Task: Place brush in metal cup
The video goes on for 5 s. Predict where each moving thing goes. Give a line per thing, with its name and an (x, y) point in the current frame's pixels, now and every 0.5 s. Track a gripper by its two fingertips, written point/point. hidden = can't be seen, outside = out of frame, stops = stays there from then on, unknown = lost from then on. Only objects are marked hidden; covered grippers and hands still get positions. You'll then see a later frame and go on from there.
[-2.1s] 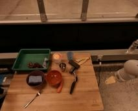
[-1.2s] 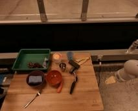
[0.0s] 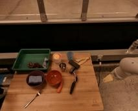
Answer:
black-handled brush: (74, 80) (74, 80) (74, 80) (74, 80) (74, 80) (74, 80) (74, 80) (75, 81) (75, 82) (76, 80) (77, 77)
robot's right gripper: (103, 81)/(117, 76) (90, 76)/(103, 70) (83, 74)/(95, 68) (81, 76)/(92, 70) (74, 80)/(85, 73) (69, 80)/(80, 73) (68, 81)/(78, 75) (71, 80)/(74, 77) (72, 79)/(74, 78) (78, 77)/(80, 76) (78, 73)/(79, 72)

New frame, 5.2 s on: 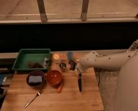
black-handled brush: (78, 76) (75, 76) (74, 77) (73, 77) (72, 74) (70, 72) (68, 71) (67, 71) (66, 71) stops
robot's right gripper: (76, 72)/(77, 72) (71, 72)/(72, 71) (71, 73)/(73, 72) (72, 75)/(73, 74) (70, 72)/(71, 71) (68, 70)/(69, 69) (64, 69)/(65, 68) (63, 70)/(66, 66) (60, 73)/(68, 63) (60, 72)/(68, 63) (62, 68)/(70, 59)

